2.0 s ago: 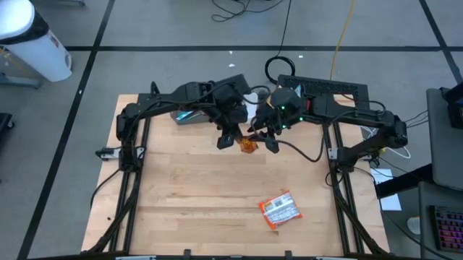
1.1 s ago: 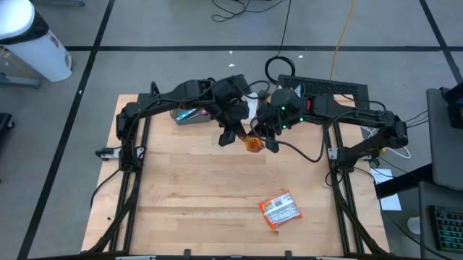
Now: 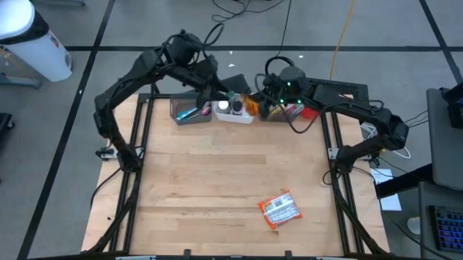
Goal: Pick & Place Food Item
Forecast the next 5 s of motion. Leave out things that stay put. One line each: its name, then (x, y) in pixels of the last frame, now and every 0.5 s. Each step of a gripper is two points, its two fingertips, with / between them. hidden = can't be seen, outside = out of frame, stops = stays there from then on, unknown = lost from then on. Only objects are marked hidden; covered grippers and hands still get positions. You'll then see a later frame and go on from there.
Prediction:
robot's left gripper: (229, 92)/(229, 99) (236, 111)/(233, 118) (228, 109)/(227, 116) (218, 112)/(216, 118) (217, 113)/(216, 119) (218, 111)/(217, 117) (218, 112)/(217, 118) (219, 114)/(218, 120) (219, 113)/(218, 119) (197, 119)/(197, 124) (197, 139)/(195, 145)
robot's right gripper: (248, 98)/(248, 98) (252, 89)/(252, 89) (251, 89)/(251, 89) (247, 93)/(247, 93) (251, 98)/(251, 98) (252, 101)/(252, 101) (247, 107)/(247, 107) (245, 109)/(245, 109) (244, 107)/(248, 103) (259, 93)/(265, 88) (268, 130)/(271, 126)

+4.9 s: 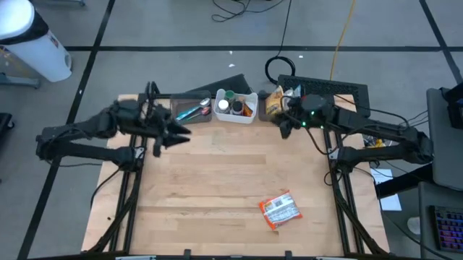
robot's left gripper: (192, 131)/(191, 138) (208, 163)/(206, 168) (216, 151)/(217, 155) (219, 152)/(220, 153) (226, 170)/(226, 173) (243, 183)/(245, 186) (255, 189)/(257, 192) (257, 186)/(259, 189) (258, 180)/(260, 183) stops
robot's right gripper: (270, 119)/(274, 115) (261, 150)/(261, 148) (263, 169)/(262, 165) (285, 210)/(283, 205) (297, 206)/(297, 200) (294, 202)/(295, 199) (290, 190)/(291, 188) stops

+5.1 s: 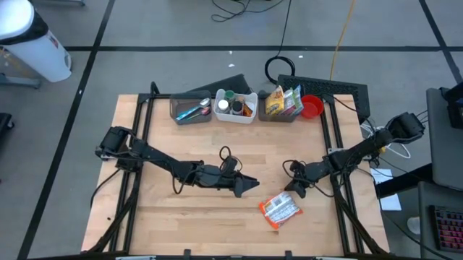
orange and white snack bag: (280, 209) (276, 207) (272, 205) (271, 204) (271, 204) (271, 204) (271, 204) (271, 204) (272, 204) (269, 200) (263, 192)
robot's left gripper: (258, 181)/(260, 184) (258, 181)/(260, 184) (257, 185)/(259, 188) (257, 187)/(259, 190) (256, 190)/(258, 194) (256, 189)/(258, 194) (256, 186)/(258, 190) stops
robot's right gripper: (287, 189)/(287, 189) (273, 185)/(273, 185) (270, 181)/(270, 181) (277, 186)/(278, 181) (278, 187)/(281, 184) (282, 189)/(286, 186) (281, 186)/(285, 184) (277, 188)/(281, 187) (277, 189)/(278, 188) (272, 184)/(272, 184) (266, 180)/(266, 180)

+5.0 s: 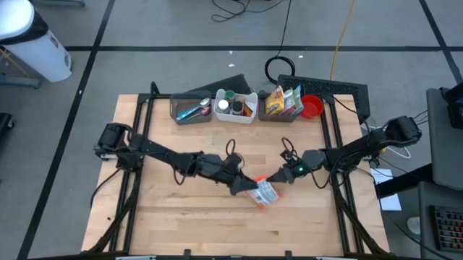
orange and white snack bag: (263, 192) (255, 188) (249, 162) (254, 148) stops
robot's left gripper: (257, 185)/(258, 189) (246, 156)/(247, 160) (235, 141)/(237, 146) (233, 131)/(235, 137) (233, 132)/(236, 138) (237, 136)/(239, 142) (242, 136)/(244, 141) (242, 135)/(244, 141) (243, 138)/(243, 139) (243, 139)/(243, 139) (243, 143)/(244, 143)
robot's right gripper: (266, 180)/(266, 180) (259, 181)/(259, 181) (257, 152)/(257, 152) (262, 141)/(262, 141) (263, 138)/(263, 138) (264, 137)/(264, 137) (264, 137)/(264, 137) (264, 137)/(264, 137) (264, 137)/(264, 137) (264, 137)/(264, 137) (267, 131)/(264, 129)

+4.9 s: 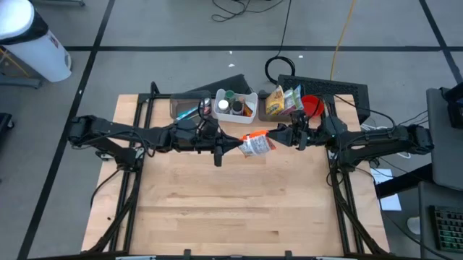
orange and white snack bag: (257, 144) (250, 157) (240, 155) (226, 150) (222, 146) (222, 146) (222, 145) (221, 144) (223, 137) (230, 115) (238, 93)
robot's left gripper: (243, 142)/(243, 142) (243, 151)/(243, 151) (234, 149)/(234, 149) (217, 143)/(217, 143) (216, 138)/(216, 138) (216, 138)/(216, 139) (217, 136)/(217, 137) (217, 137)/(217, 138) (219, 126)/(219, 127) (217, 112)/(216, 117) (211, 89)/(210, 94)
robot's right gripper: (266, 134)/(264, 133) (272, 116)/(267, 113) (246, 126)/(245, 121) (226, 140)/(226, 135) (225, 141)/(225, 134) (225, 140)/(225, 135) (225, 142)/(225, 139) (222, 138)/(222, 138) (223, 139)/(223, 139) (222, 132)/(222, 132) (236, 94)/(236, 94)

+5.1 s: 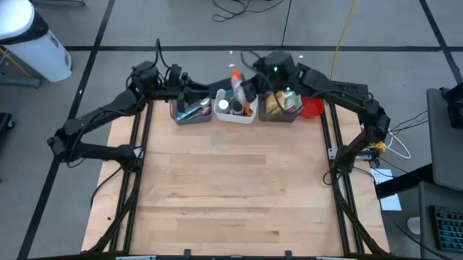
orange and white snack bag: (239, 89) (254, 74) (260, 83) (268, 85) (269, 88) (268, 91) (268, 94) (268, 95) (269, 97) (270, 100) (270, 102)
robot's left gripper: (210, 88)/(210, 93) (205, 87)/(205, 91) (195, 76)/(196, 80) (192, 71)/(193, 75) (192, 72)/(193, 76) (192, 73)/(193, 77) (192, 73)/(193, 77) (192, 73)/(193, 77) (192, 74)/(193, 77) (192, 74)/(193, 77) (198, 80)/(198, 84)
robot's right gripper: (240, 86)/(240, 86) (255, 68)/(255, 68) (262, 77)/(262, 77) (266, 82)/(266, 82) (267, 85)/(267, 85) (268, 87)/(268, 87) (270, 92)/(270, 92) (269, 93)/(269, 93) (270, 96)/(270, 96) (271, 101)/(271, 101) (273, 102)/(273, 102)

